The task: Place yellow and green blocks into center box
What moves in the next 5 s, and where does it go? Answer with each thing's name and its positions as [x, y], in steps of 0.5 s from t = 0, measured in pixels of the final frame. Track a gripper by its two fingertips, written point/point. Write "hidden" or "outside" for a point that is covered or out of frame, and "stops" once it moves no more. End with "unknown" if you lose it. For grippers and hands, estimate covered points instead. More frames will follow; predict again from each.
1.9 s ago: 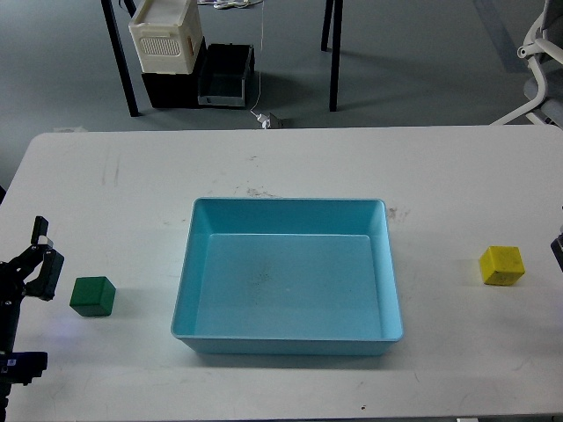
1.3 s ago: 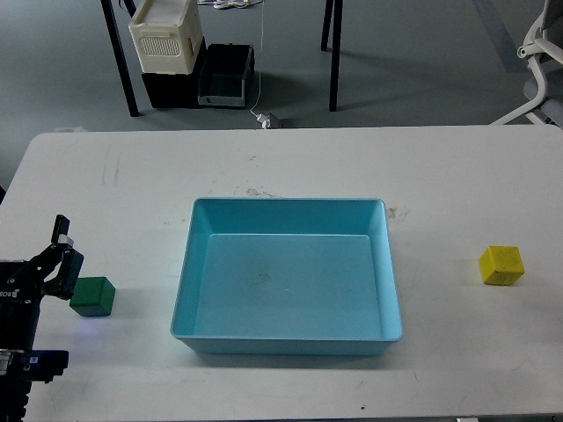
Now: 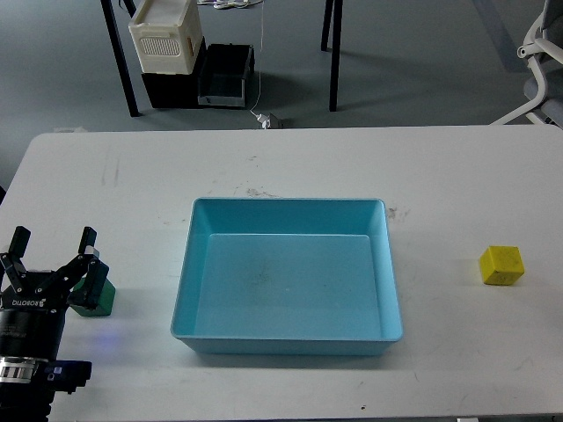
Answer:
yellow block: [502, 266] [502, 266] [502, 266] [502, 266] [502, 266] [502, 266] [498, 266] [488, 249] [436, 182] [326, 229] [315, 277]
robot's left gripper: [32, 227]/[94, 230] [27, 225]/[90, 227] [30, 219]/[92, 221] [36, 227]/[96, 229] [38, 232]/[97, 233] [40, 234]/[99, 235] [41, 238]/[99, 239] stops
robot's right gripper: outside outside [522, 114]/[542, 165] [507, 183]/[558, 201] [496, 234]/[549, 240] [471, 255]/[522, 257] [478, 263]/[502, 264] [486, 259]/[486, 259] [411, 160]/[411, 160] [316, 267]/[325, 261] [297, 288]/[340, 261]

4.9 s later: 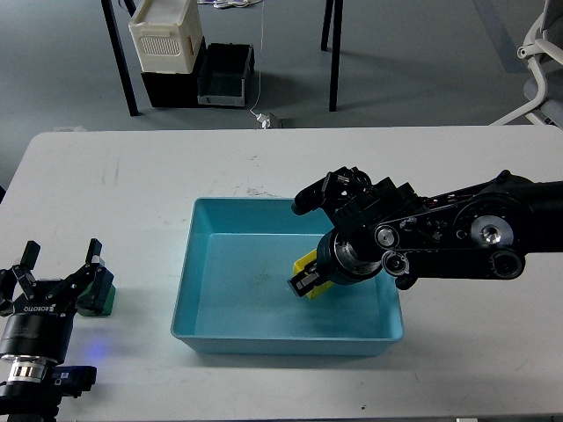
yellow block: [314, 273] [321, 294] stops
robot's left gripper: [41, 242]/[99, 242] [43, 241]/[100, 242] [42, 241]/[99, 242] [44, 239]/[101, 239] [43, 236]/[101, 237] [26, 210]/[85, 208] outside outside/[26, 105] [130, 110]/[122, 162] [128, 216]/[84, 232] [102, 253]/[53, 257]
robot's right gripper: [295, 287]/[338, 259] [289, 247]/[337, 232] [281, 133]/[327, 156] [382, 10]/[370, 76] outside/[552, 37] outside/[548, 185] outside/[547, 202] outside/[543, 203] outside/[542, 204] outside/[528, 209] outside/[526, 212]

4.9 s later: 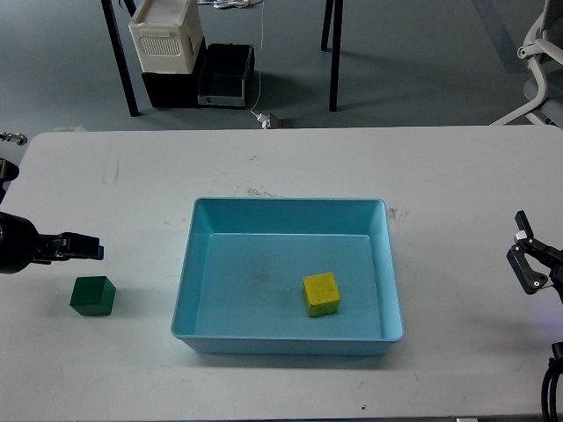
green block: [92, 296] [92, 296] [92, 296] [91, 269] [159, 215] [277, 227] [284, 259] [282, 305] stops
robot's left gripper: [96, 250]/[47, 255] [112, 264]/[64, 265] [104, 283]/[59, 284] [75, 295]/[74, 295] [174, 186]/[173, 186] [280, 232]/[277, 230] [310, 270]/[267, 242] [314, 221]/[266, 206] outside outside outside/[66, 34]
robot's right gripper: outside/[526, 212] outside/[527, 218] outside/[527, 218] outside/[527, 219] outside/[530, 219] outside/[534, 221] outside/[534, 220] outside/[534, 217] outside/[560, 192] outside/[549, 182] outside/[548, 183]

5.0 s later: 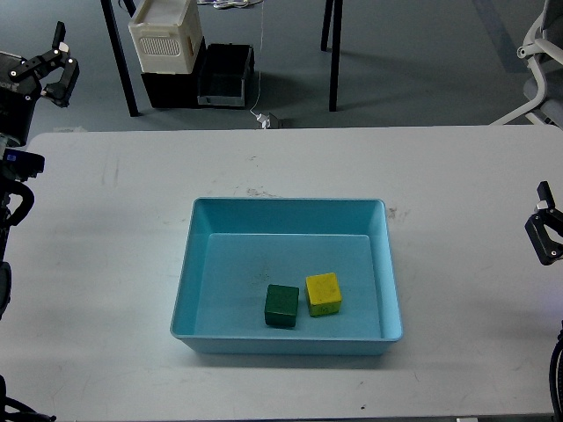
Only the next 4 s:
robot's left gripper: outside/[68, 46] outside/[54, 146] outside/[38, 216] outside/[56, 230] [6, 226]/[68, 224] [29, 212]/[90, 211] [61, 203]/[122, 207] [66, 204]/[126, 209] [77, 205]/[136, 211]
robot's right gripper: outside/[545, 183] outside/[532, 194] outside/[496, 207] [541, 196]/[473, 212] [505, 201]/[439, 222] [489, 214]/[424, 238] [494, 213]/[428, 237] [499, 212]/[433, 235] [501, 211]/[434, 235]

